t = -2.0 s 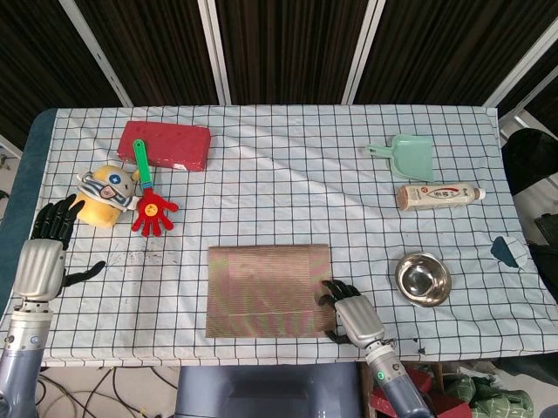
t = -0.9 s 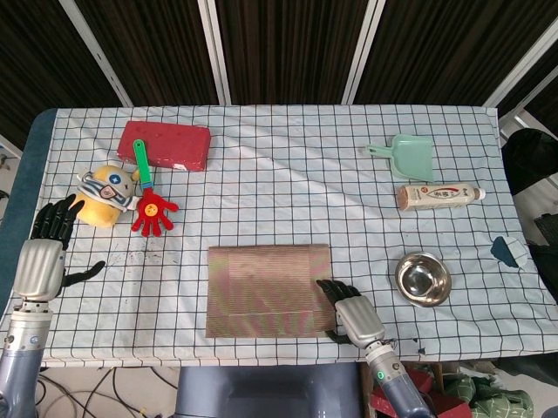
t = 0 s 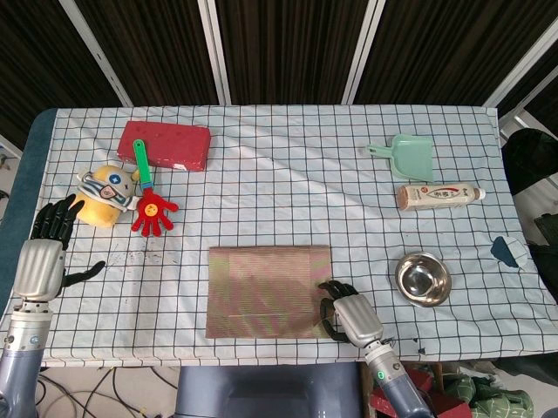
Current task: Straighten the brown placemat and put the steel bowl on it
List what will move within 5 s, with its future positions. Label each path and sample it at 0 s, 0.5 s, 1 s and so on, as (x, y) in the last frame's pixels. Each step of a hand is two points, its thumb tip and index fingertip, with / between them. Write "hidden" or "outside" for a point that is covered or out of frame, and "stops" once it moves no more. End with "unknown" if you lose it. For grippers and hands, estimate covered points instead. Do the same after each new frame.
brown placemat: (270, 292) (269, 292) (269, 286) (292, 244) (300, 224) stops
left robot hand: (104, 263)/(83, 202) (102, 261)/(80, 200) (105, 263)/(85, 201) (106, 264)/(88, 203) (107, 266)/(92, 205) (108, 271)/(97, 210) (111, 276)/(105, 215) (121, 280)/(124, 222) (166, 280)/(188, 233) (233, 275)/(255, 248) (246, 282)/(268, 261)
right robot hand: (323, 320)/(323, 312) (317, 305)/(316, 297) (314, 239)/(316, 231) (346, 186)/(352, 172) (351, 178)/(373, 142) (359, 199)/(386, 145) (410, 240)/(437, 182) (457, 279)/(484, 221) (466, 288)/(493, 231) (471, 284)/(501, 226) (469, 283)/(500, 226)

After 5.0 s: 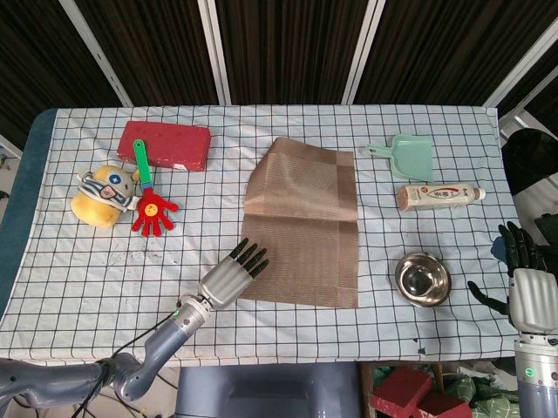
brown placemat: (299, 223) (300, 224) (303, 224) (303, 224) (303, 224) (295, 240) (277, 262) (244, 266) (231, 256) stops
left robot hand: (246, 282)/(268, 261) (246, 286)/(265, 270) (248, 291)/(266, 278) (252, 292)/(269, 280) (252, 293)/(268, 282) (235, 304)/(251, 295) (205, 312)/(220, 306) (151, 282)/(163, 272) (138, 250)/(149, 229) (139, 262)/(152, 220) (117, 274)/(114, 220)
right robot hand: (469, 283)/(500, 226) (467, 284)/(498, 228) (466, 285)/(497, 228) (465, 286)/(495, 229) (463, 286)/(493, 230) (466, 285)/(497, 228) (469, 284)/(502, 227) (469, 283)/(502, 227) (467, 285)/(497, 228) (461, 283)/(487, 224) (441, 267)/(448, 206)

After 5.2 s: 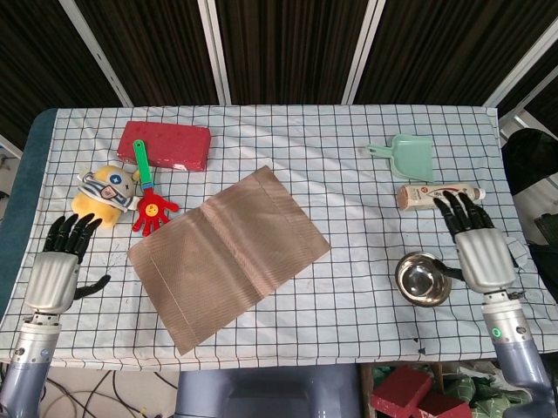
left robot hand: (109, 278)/(101, 220) (109, 270)/(96, 211) (111, 266)/(98, 206) stops
right robot hand: (434, 262)/(435, 199) (375, 249)/(355, 197) (349, 252)/(327, 208) (336, 254)/(314, 215) (332, 253)/(311, 216) (329, 254)/(308, 216) (326, 254)/(306, 218) (322, 253)/(305, 219) (319, 251)/(304, 219) (316, 248)/(303, 219) (312, 246)/(302, 224)

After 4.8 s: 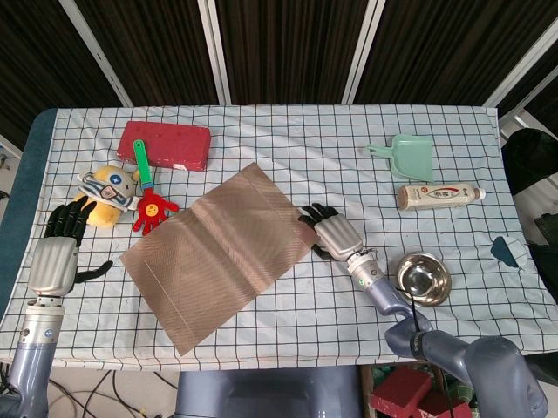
brown placemat: (219, 256) (219, 256) (220, 259) (239, 264) (262, 271) (265, 279) (266, 282) (274, 285) (273, 287) (262, 283) (270, 285)
left robot hand: (112, 262)/(95, 203) (112, 262)/(95, 203) (112, 263)/(96, 204) (114, 265)/(99, 206) (116, 268)/(104, 209) (117, 271)/(105, 211) (117, 271)/(106, 211) (118, 272)/(107, 212) (118, 272)/(107, 211) (116, 270)/(105, 210) (115, 269)/(102, 208)
right robot hand: (313, 246)/(299, 219) (311, 245)/(307, 234) (311, 248)/(309, 242) (330, 262)/(329, 256) (354, 283)/(352, 276) (356, 308)/(354, 301) (353, 322)/(352, 314) (361, 326)/(360, 318) (359, 329)/(359, 321) (345, 331)/(344, 323) (357, 329)/(357, 321)

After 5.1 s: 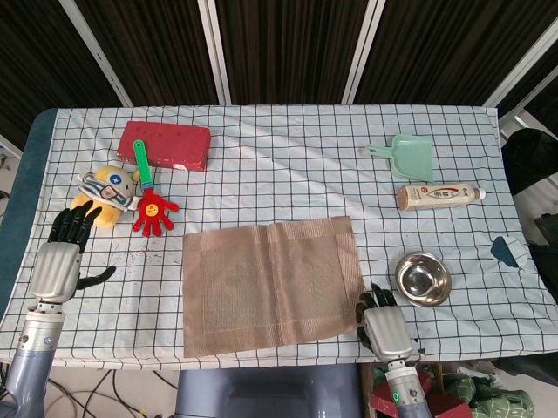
steel bowl: (423, 280) (423, 280) (423, 280) (423, 280) (423, 280) (423, 280) (423, 280) (422, 276) (417, 271) (394, 270) (351, 278)
left robot hand: (114, 268)/(101, 208) (114, 268)/(101, 208) (110, 265)/(92, 204) stops
right robot hand: (359, 328)/(359, 320) (363, 338)/(363, 329) (351, 342)/(350, 328) (357, 343)/(352, 291) (383, 327)/(382, 273) (398, 315)/(402, 278) (405, 306)/(410, 274) (410, 298)/(414, 277) (411, 294)/(413, 281) (396, 291)/(396, 281) (363, 288)/(359, 278)

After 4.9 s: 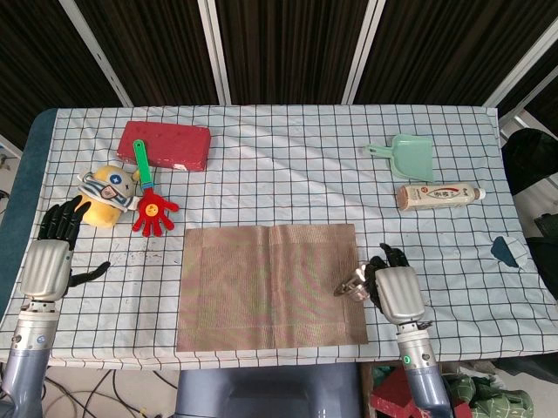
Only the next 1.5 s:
steel bowl: (359, 280) (316, 275) (281, 278) (273, 278)
right robot hand: (372, 290)/(368, 280) (327, 281)/(322, 270) (291, 284)/(288, 271) (296, 290)/(296, 261)

